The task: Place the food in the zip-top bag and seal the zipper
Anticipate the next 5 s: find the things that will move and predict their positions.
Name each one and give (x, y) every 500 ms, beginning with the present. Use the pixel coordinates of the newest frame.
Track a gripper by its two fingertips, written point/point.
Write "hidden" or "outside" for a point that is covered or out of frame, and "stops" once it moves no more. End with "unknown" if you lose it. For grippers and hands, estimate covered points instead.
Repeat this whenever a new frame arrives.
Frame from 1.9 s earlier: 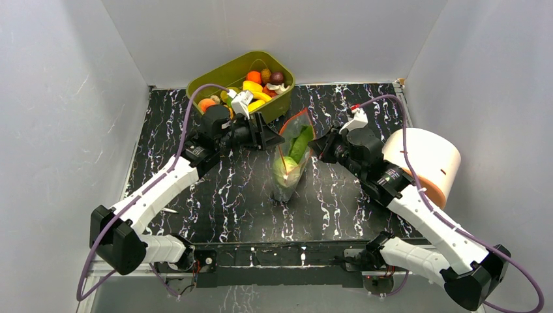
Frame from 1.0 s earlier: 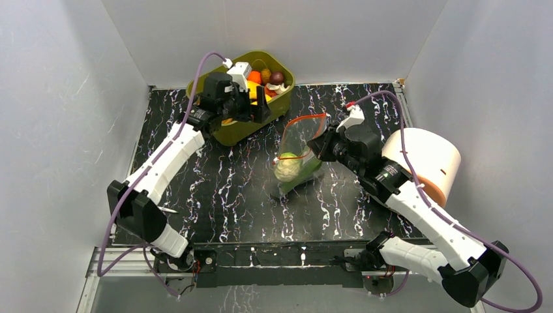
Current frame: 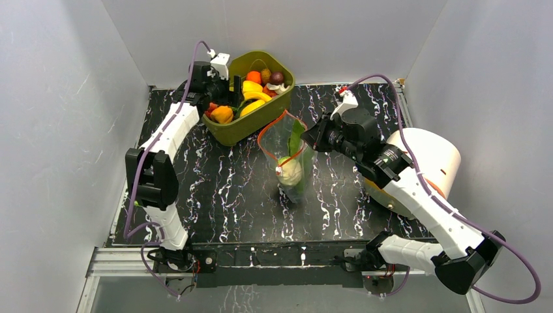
yellow banana: (255, 93) (255, 93) (255, 93) (256, 93) (256, 95) (256, 95) (256, 89) (251, 88) (246, 88) (252, 104) (262, 116)
pale green cabbage: (289, 171) (295, 168) (294, 167) (290, 167) (293, 164) (291, 165) (293, 166) (294, 167) (297, 166) stops
robot's left gripper: (228, 94)/(244, 98) (235, 94)/(249, 98) (243, 92)/(252, 95) (248, 91)/(252, 93) (249, 95)/(252, 96) (247, 96)/(250, 97) (241, 87)/(245, 88) (234, 86)/(237, 87) (225, 83)/(229, 84) (241, 103)/(245, 104) (242, 103)/(246, 105)

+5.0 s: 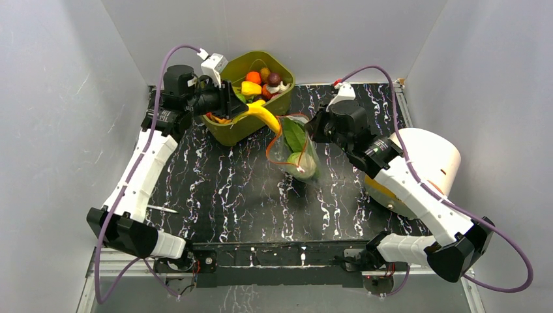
clear zip-top bag with orange zipper: (294, 149) (292, 151) (289, 147) (284, 143) (290, 144) (289, 144) (286, 143) (290, 146) (293, 150) stops
yellow banana: (262, 116) (263, 109) (269, 114) (277, 121) (292, 132) (295, 140) (293, 142) (297, 147) (301, 149) stops
pale green cabbage: (301, 165) (298, 167) (293, 162) (287, 157) (291, 157) (287, 159) (285, 158) (291, 162) (296, 165) (299, 169) (299, 169)
robot's left gripper: (243, 105)/(247, 106) (244, 100)/(248, 101) (252, 110)/(256, 112) (266, 115)/(270, 116) (279, 122)/(283, 123) (284, 126)/(287, 127) (281, 128)/(288, 132) (270, 112)/(288, 122) (250, 103)/(270, 111) (239, 99)/(252, 102) (249, 80)/(264, 81)
robot's right gripper: (306, 125)/(306, 125) (303, 128)/(303, 128) (301, 123)/(301, 123) (296, 116)/(296, 116) (294, 115)/(294, 115) (292, 115)/(292, 115) (292, 115)/(292, 115) (300, 123)/(300, 123) (306, 126)/(306, 126) stops

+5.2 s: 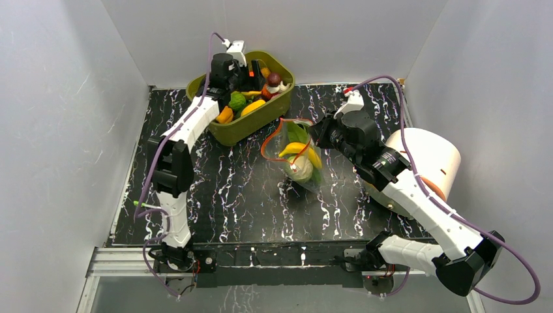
dark purple plum: (274, 80) (274, 80) (274, 80) (274, 80) (271, 80) (266, 82) (259, 84) (260, 114) (273, 136) (282, 148) (281, 151)
pale green cabbage: (299, 169) (300, 169) (301, 169) (302, 167) (302, 166) (301, 167) (298, 171) (294, 173) (289, 173) stops
long green leaf: (304, 152) (305, 153) (305, 153) (304, 150) (306, 149) (306, 150) (303, 154) (301, 158) (296, 159) stops
robot's left gripper: (250, 79)/(265, 80) (261, 75)/(276, 75) (267, 80)/(281, 80) (271, 76)/(281, 76) (269, 78)/(277, 78) (261, 68)/(270, 68) (256, 78)/(265, 78) (252, 93)/(260, 95) (263, 122)/(268, 125) (282, 142)/(287, 143) (286, 139)/(293, 140)
robot's right gripper: (309, 128)/(309, 128) (309, 128)/(309, 128) (309, 128)/(309, 128) (311, 125)/(311, 125) (312, 124)/(312, 124) (313, 125)/(313, 125) (311, 128)/(311, 128) (307, 131)/(307, 131) (300, 131)/(300, 131) (295, 133)/(295, 133) (296, 134)/(296, 134)

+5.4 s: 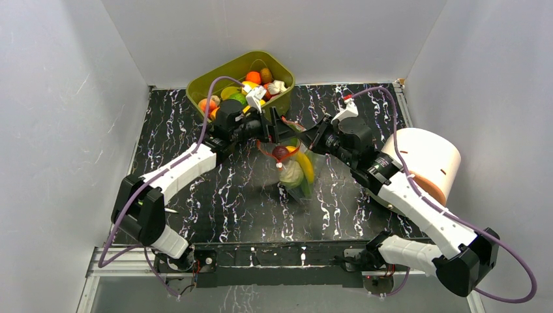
clear zip-top bag with orange zipper: (291, 159) (296, 160) (293, 159) (291, 156) (287, 151) (287, 148) (292, 148) (299, 149) (299, 148) (296, 147) (294, 147)
yellow banana: (301, 161) (306, 159) (304, 160) (298, 157) (291, 152) (287, 151) (294, 157) (300, 168) (300, 167) (304, 165) (306, 164)
dark purple plum: (281, 154) (282, 160) (280, 161) (284, 161) (291, 160) (292, 159) (292, 154) (295, 145) (299, 148) hidden hidden
pale green cabbage: (290, 174) (298, 175) (294, 175) (289, 174) (282, 170) (278, 168) (282, 166) (284, 162) (284, 162) (287, 165) (290, 167)
long green leaf: (299, 163) (306, 162) (302, 162) (296, 159) (288, 153) (288, 139) (299, 147) (306, 163) (307, 160) (305, 152) (303, 148)
robot's left gripper: (285, 132)/(298, 134) (262, 121)/(280, 126) (257, 149)/(271, 152) (274, 151)/(274, 151) (279, 140)/(279, 140) (271, 142)/(278, 144) (257, 123)/(278, 128) (232, 112)/(255, 115) (226, 102)/(243, 103) (217, 94)/(237, 96) (228, 96)/(243, 98)
robot's right gripper: (298, 135)/(298, 135) (305, 135)/(305, 135) (304, 135)/(304, 135) (302, 139)/(302, 139) (304, 140)/(304, 140) (306, 139)/(306, 139) (308, 140)/(308, 140) (309, 141)/(309, 141) (309, 138)/(309, 138) (306, 131)/(306, 131) (307, 131)/(307, 131)

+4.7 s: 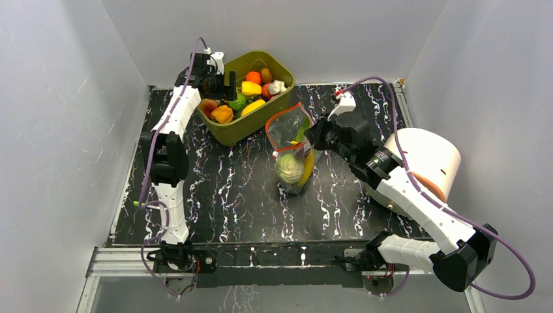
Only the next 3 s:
pale green cabbage: (289, 168) (290, 167) (297, 169) stops
robot's left gripper: (218, 95)/(237, 97) (229, 96)/(244, 98) (232, 94)/(243, 96) (237, 92)/(240, 93) (233, 92)/(241, 93) (227, 95)/(244, 97) (232, 102)/(242, 104)

